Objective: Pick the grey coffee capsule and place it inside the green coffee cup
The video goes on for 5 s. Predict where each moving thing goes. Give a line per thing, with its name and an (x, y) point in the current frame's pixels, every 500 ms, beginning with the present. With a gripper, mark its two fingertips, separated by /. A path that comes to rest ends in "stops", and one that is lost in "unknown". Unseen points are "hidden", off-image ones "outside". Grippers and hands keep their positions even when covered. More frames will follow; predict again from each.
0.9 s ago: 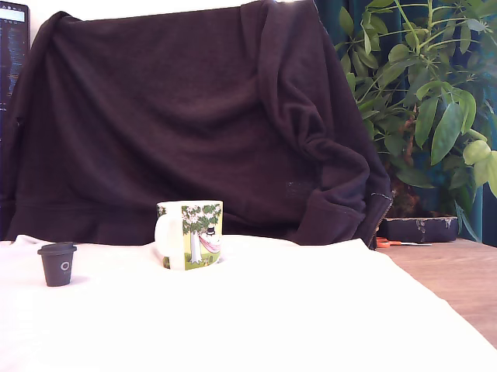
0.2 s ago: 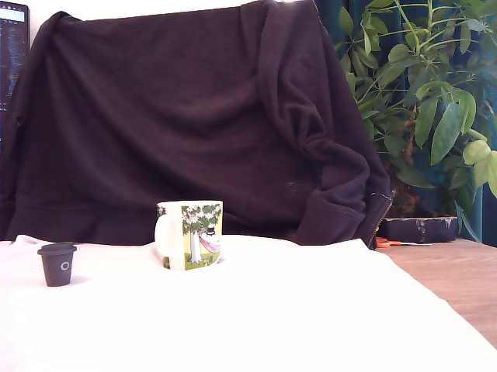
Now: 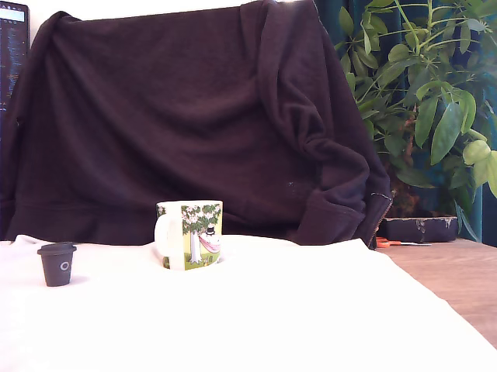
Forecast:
grey coffee capsule: (57, 263) (57, 263) (57, 263) (57, 263) (57, 263) (98, 227) (138, 190) (174, 165) hidden hidden hidden
gripper: outside outside (10, 191)/(44, 185) (36, 247)/(82, 242) (58, 264)/(93, 261) (69, 264)/(84, 263) (123, 177)/(135, 171) (190, 178)/(202, 173) (188, 188)/(213, 180) (184, 160)/(211, 152) (115, 120)/(120, 120)

